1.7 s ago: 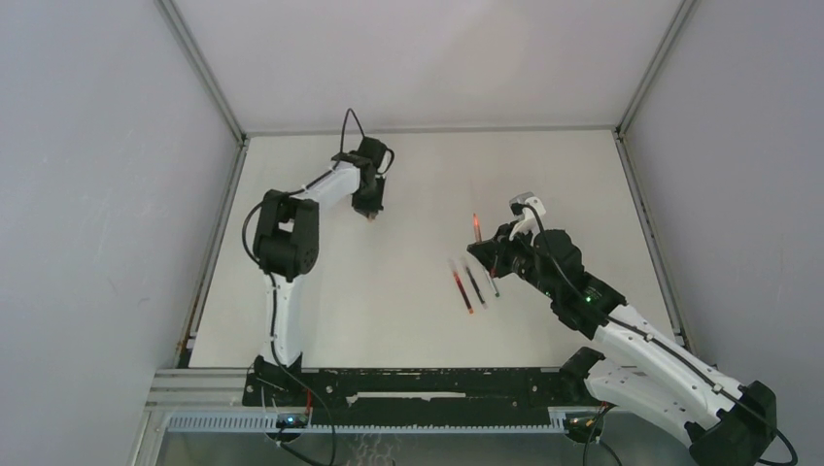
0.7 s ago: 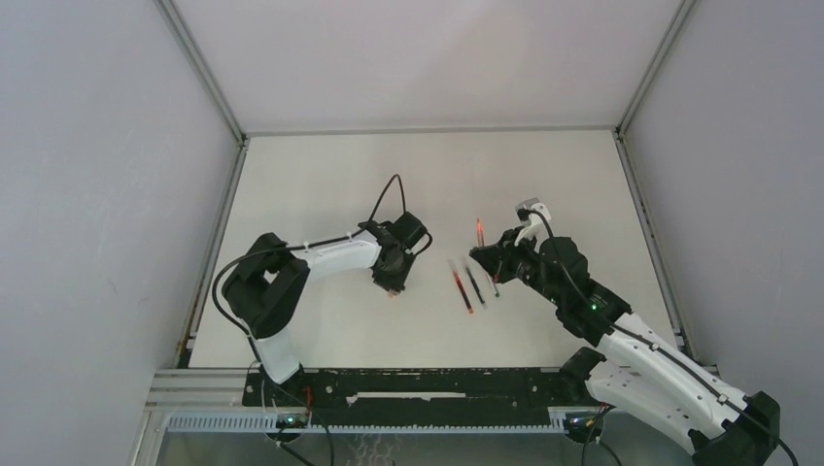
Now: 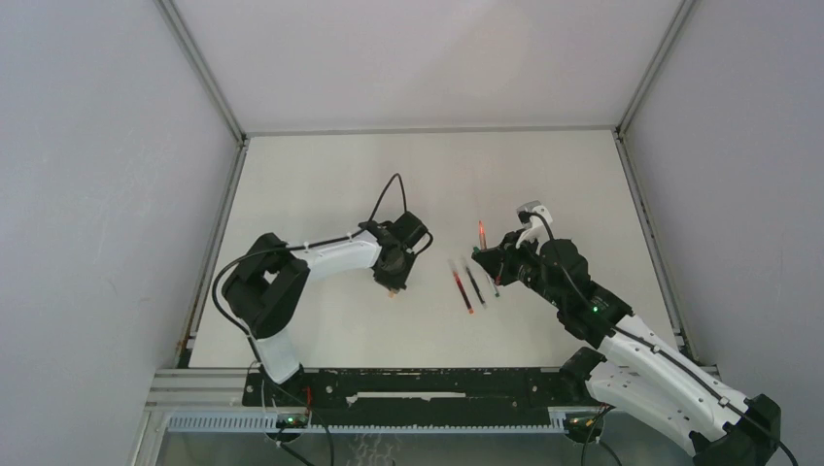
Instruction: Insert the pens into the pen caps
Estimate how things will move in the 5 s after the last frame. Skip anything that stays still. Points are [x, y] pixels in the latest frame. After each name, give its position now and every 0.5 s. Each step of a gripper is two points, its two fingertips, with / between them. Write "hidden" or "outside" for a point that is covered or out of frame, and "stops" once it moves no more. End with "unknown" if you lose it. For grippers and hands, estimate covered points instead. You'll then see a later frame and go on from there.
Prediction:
orange highlighter pen: [483, 237] [466, 233] [446, 230] [421, 227] [410, 234] [414, 231] [416, 228] [417, 227] [417, 226] [420, 221] [421, 219]
translucent pen cap: [393, 291] [391, 225] [392, 193] [395, 187] [398, 191] [402, 195] [405, 196] [408, 199] [409, 202] [415, 202] [417, 203]
robot's left gripper: [394, 288]/[395, 289] [405, 238]/[406, 238] [389, 175]/[389, 176] [398, 184]/[398, 185] [402, 190]/[402, 191] [404, 193]/[404, 194] [407, 195]/[407, 195] [410, 198]/[410, 199] [413, 200]/[413, 201] [416, 205]/[416, 207] [413, 191]/[419, 213]
robot's right gripper: [478, 253]/[478, 253] [471, 250]/[471, 250] [431, 236]/[431, 236] [406, 236]/[406, 236] [397, 243]/[397, 243] [403, 239]/[403, 239] [405, 236]/[405, 236] [405, 234]/[405, 234] [406, 232]/[406, 232] [409, 229]/[409, 229] [412, 224]/[412, 224]

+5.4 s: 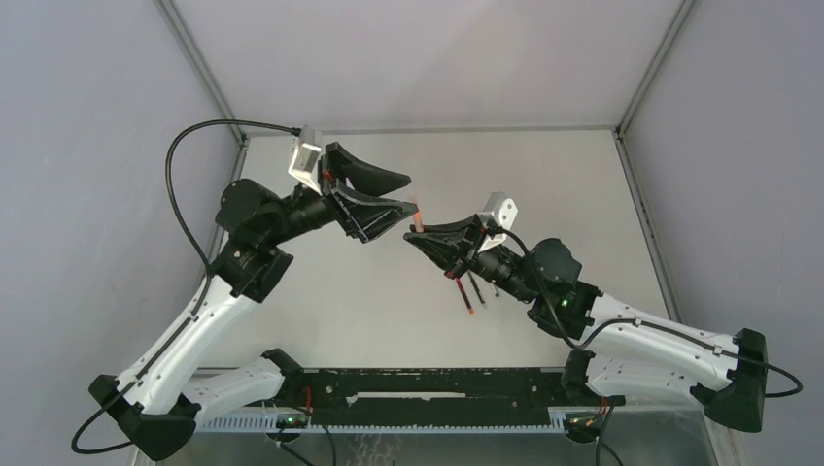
orange highlighter pen: [418, 223] [418, 221] [419, 214] [431, 203] [445, 192] [447, 182] [457, 200] [470, 223] [487, 217] [462, 249] [435, 277]
translucent pen cap: [415, 206] [416, 203] [415, 197] [426, 186] [438, 176] [439, 167] [451, 186] [466, 211] [487, 202] [458, 236] [427, 261]
robot's left gripper: [411, 179]/[417, 204] [425, 195]/[425, 198] [426, 190]/[426, 190] [447, 187]/[447, 187] [457, 177]/[457, 177] [460, 170]/[460, 170] [465, 187]/[465, 187] [456, 206]/[463, 231] [386, 185]/[409, 194] [356, 211]/[383, 212] [352, 220]/[379, 220]
robot's right gripper: [409, 229]/[409, 229] [409, 230]/[409, 230] [411, 219]/[411, 219] [433, 211]/[433, 211] [439, 193]/[439, 193] [439, 180]/[439, 180] [445, 196]/[445, 196] [456, 226]/[456, 226] [474, 228]/[474, 228] [464, 266]/[464, 266] [440, 292]/[440, 292]

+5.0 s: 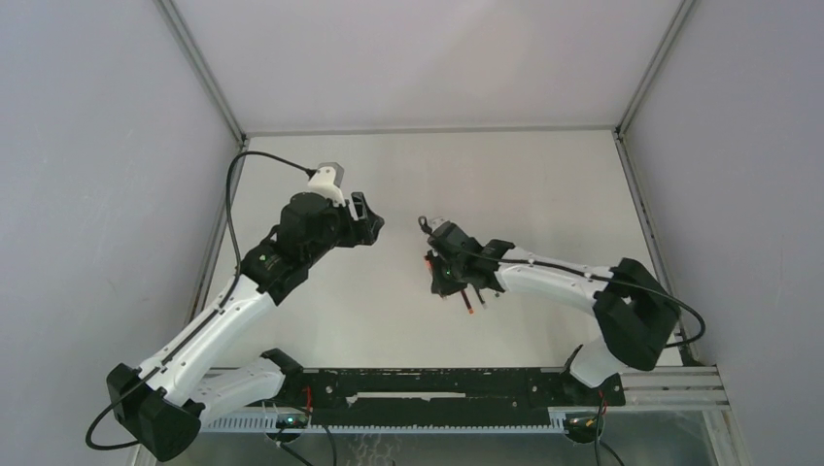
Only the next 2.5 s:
orange highlighter pen: [434, 275] [446, 292] [451, 300] stops
translucent pen cap: [427, 261] hidden hidden hidden [442, 283] [442, 283]
robot's left gripper: [354, 219]/[381, 219] [346, 222]/[373, 221] [347, 222]/[373, 221] [344, 222]/[370, 220] [287, 215]/[324, 206] [244, 235]/[284, 218]
robot's right gripper: [438, 287]/[438, 287] [450, 302]/[450, 302] [455, 309]/[459, 307] [445, 306]/[455, 301] [453, 237]/[474, 225] [508, 232]/[542, 216]

